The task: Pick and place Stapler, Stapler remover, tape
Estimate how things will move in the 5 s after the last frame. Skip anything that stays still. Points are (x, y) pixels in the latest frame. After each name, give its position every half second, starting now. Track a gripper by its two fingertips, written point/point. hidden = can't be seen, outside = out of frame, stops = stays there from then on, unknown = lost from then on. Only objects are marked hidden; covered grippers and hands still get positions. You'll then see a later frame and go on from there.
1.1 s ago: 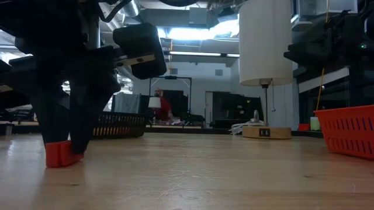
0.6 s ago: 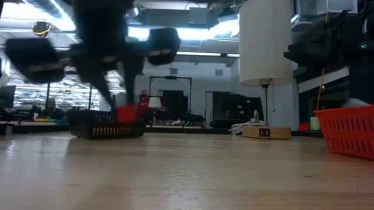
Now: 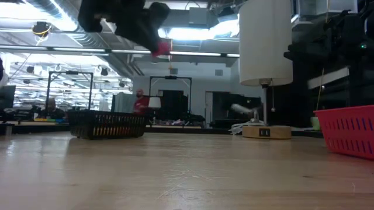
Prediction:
small red stapler: (161, 49) (146, 67) (131, 85) (126, 94) hidden hidden hidden hidden hidden hidden hidden
robot's left gripper: (162, 49)/(159, 50) (150, 45)/(149, 46) (133, 83)/(132, 83) (127, 93)/(129, 93) (124, 96)/(127, 95) (128, 84)/(128, 82) (117, 67)/(116, 64) (103, 55)/(99, 51) (98, 49)/(90, 45) stops

